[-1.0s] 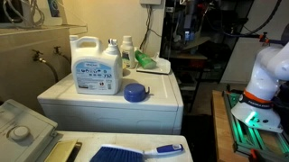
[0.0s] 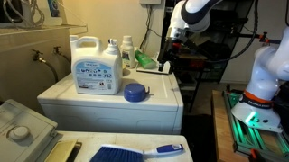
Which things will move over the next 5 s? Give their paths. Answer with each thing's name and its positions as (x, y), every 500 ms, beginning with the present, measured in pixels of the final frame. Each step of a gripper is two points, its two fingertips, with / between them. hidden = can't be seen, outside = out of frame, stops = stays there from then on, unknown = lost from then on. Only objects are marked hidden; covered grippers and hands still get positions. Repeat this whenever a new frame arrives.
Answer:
blue plastic cup with handle: (135, 92) (135, 92) (135, 92) (135, 92) (137, 89) (143, 87) (154, 79) (159, 76) (161, 76) (159, 75) hidden
gripper: (170, 73)/(161, 71) (164, 86)/(153, 83) (158, 89)/(148, 85) (155, 92)/(147, 90) (151, 92)/(149, 91) (153, 89)/(152, 89) (166, 76)/(166, 76) (169, 70)/(168, 71) (171, 65)/(170, 66) (167, 65)/(167, 65) (160, 61)/(159, 62)

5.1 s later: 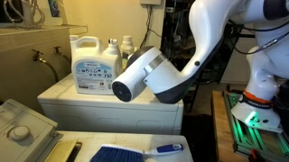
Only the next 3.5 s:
blue plastic cup with handle: hidden hidden (143, 76) (143, 79) (143, 82) hidden hidden (142, 84)
gripper: (157, 62)/(157, 63) (147, 62)/(147, 63) (144, 67)/(144, 68) (143, 67)/(143, 70) (141, 64)/(144, 74) (142, 68)/(146, 82) (140, 58)/(144, 75) (142, 63)/(144, 79)

